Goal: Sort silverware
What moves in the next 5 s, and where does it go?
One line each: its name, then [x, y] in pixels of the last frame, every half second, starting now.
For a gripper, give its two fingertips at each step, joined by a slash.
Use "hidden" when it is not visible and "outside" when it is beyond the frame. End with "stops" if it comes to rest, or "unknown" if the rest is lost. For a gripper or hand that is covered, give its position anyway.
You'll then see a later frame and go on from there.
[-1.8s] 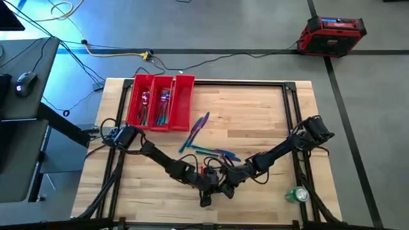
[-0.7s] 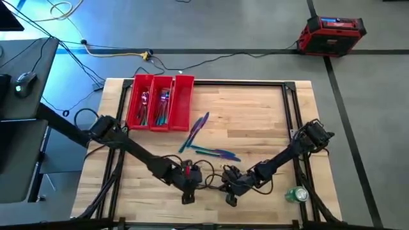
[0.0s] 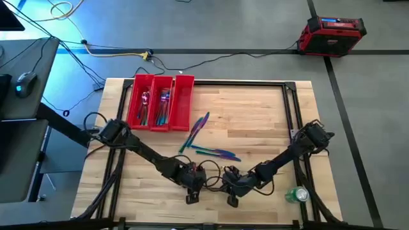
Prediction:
iridescent knife: [210, 188] hidden hidden hidden hidden [185, 109] stops
left gripper: [195, 188]/[195, 185] [185, 160]/[185, 157] [180, 139]/[179, 136] [183, 128]/[179, 126] [186, 118]/[180, 116] [190, 135]/[187, 129] [199, 155]/[199, 145] [203, 154]/[203, 145] [205, 153]/[205, 144] [208, 151]/[208, 143] [211, 149]/[210, 142]
right gripper: [226, 191]/[227, 187] [228, 173]/[235, 165] [229, 162]/[240, 152] [228, 162]/[238, 152] [226, 162]/[237, 152] [228, 161]/[232, 149] [234, 157]/[234, 147] [236, 159]/[235, 149] [233, 159]/[233, 151] [229, 158]/[230, 152] [226, 157]/[227, 153]

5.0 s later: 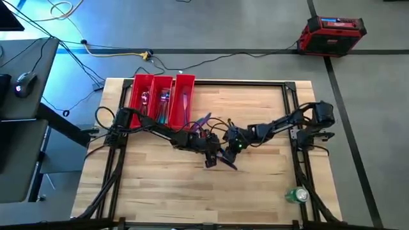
iridescent knife: [215, 149] [214, 149] [214, 149] [214, 151] hidden hidden hidden [185, 104] [185, 105] stops
left gripper: [211, 149]/[210, 142] [207, 149]/[207, 142] [203, 149]/[203, 142] [200, 149]/[201, 144] [203, 145]/[203, 141] [197, 123]/[195, 120] [190, 109]/[187, 107] [187, 107]/[184, 106] [187, 108]/[184, 107] [188, 108]/[182, 107] [191, 136]/[188, 130]
right gripper: [226, 157]/[227, 153] [227, 156]/[228, 153] [228, 156]/[229, 153] [228, 158]/[230, 152] [236, 151]/[239, 140] [241, 145]/[246, 135] [239, 145]/[245, 138] [236, 146]/[242, 139] [236, 146]/[242, 140] [236, 147]/[242, 141] [235, 152]/[239, 144]

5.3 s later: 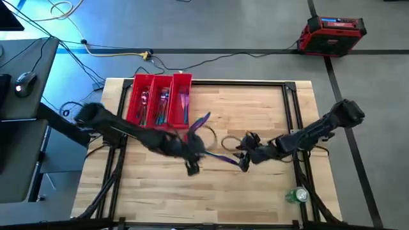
iridescent knife: [218, 157] [218, 157] [218, 157] [218, 156] [219, 154] [220, 151] stops
left gripper: [194, 157]/[194, 148] [209, 160]/[211, 150] [214, 160]/[215, 151] [215, 158]/[216, 151] [215, 155]/[216, 151] [217, 152]/[218, 149] [218, 150]/[219, 147] [218, 150]/[219, 147] [217, 151]/[220, 145] [217, 152]/[220, 145] [209, 151]/[212, 140]
right gripper: [235, 155]/[237, 146] [237, 161]/[239, 150] [237, 164]/[237, 154] [235, 162]/[235, 156] [233, 160]/[234, 157] [231, 159]/[232, 157] stops

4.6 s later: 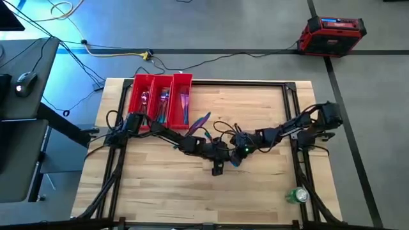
iridescent knife: [221, 149] [220, 151] [218, 152] [216, 155] hidden [180, 102] [184, 104] [184, 106] hidden hidden hidden
left gripper: [217, 153]/[220, 144] [207, 150]/[210, 139] [203, 146]/[206, 139] [202, 151]/[203, 147] [194, 137]/[194, 134] [183, 110]/[180, 109] [185, 111]/[182, 110] [189, 111]/[181, 109] [193, 119]/[187, 115] [200, 123]/[192, 117] [204, 125]/[195, 118]
right gripper: [230, 160]/[232, 157] [229, 160]/[231, 158] [229, 160]/[231, 158] [230, 162]/[232, 155] [235, 150]/[240, 142] [237, 148]/[243, 139] [233, 149]/[238, 141] stops

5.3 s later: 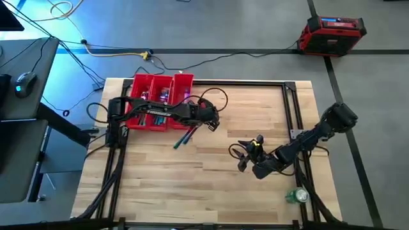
iridescent knife: [197, 128] [197, 128] [197, 128] [197, 128] [197, 131] [198, 136] [199, 140] stops
left gripper: [204, 124]/[196, 118] [203, 127]/[196, 120] [205, 128]/[198, 121] [207, 128]/[200, 121] [207, 130]/[200, 122] [207, 132]/[200, 123] [204, 128]/[197, 120] [209, 135]/[199, 123] [204, 131]/[194, 119] stops

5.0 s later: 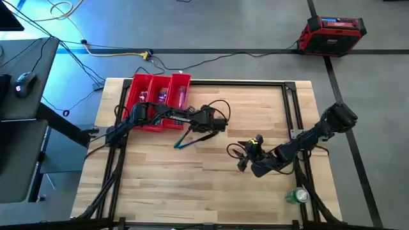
iridescent knife: [188, 131] [191, 134] [194, 137] [194, 141] [190, 147] [186, 156] [181, 162] [179, 161] [180, 161] [180, 161] [181, 157]
iridescent knife: [199, 140] [199, 140] [199, 141] [198, 142] [196, 149] [192, 159] [188, 167] [187, 167] [187, 166] [187, 166] [190, 163]
left gripper: [203, 130]/[193, 120] [204, 137]/[197, 127] [202, 141]/[197, 133] [197, 143]/[194, 138] [194, 150]/[192, 145] [190, 159]/[190, 154] [188, 167]/[188, 162] [189, 167]/[190, 162] [186, 167]/[186, 161] [187, 166]/[188, 161] [191, 164]/[193, 159]
right gripper: [232, 149]/[238, 142] [232, 149]/[238, 142] [232, 149]/[238, 142] [232, 149]/[238, 142] [230, 152]/[236, 144] [226, 157]/[230, 150] [220, 164]/[223, 157] [209, 175]/[211, 167] [208, 173]/[209, 166] [205, 170]/[206, 164] [204, 169]/[205, 165]

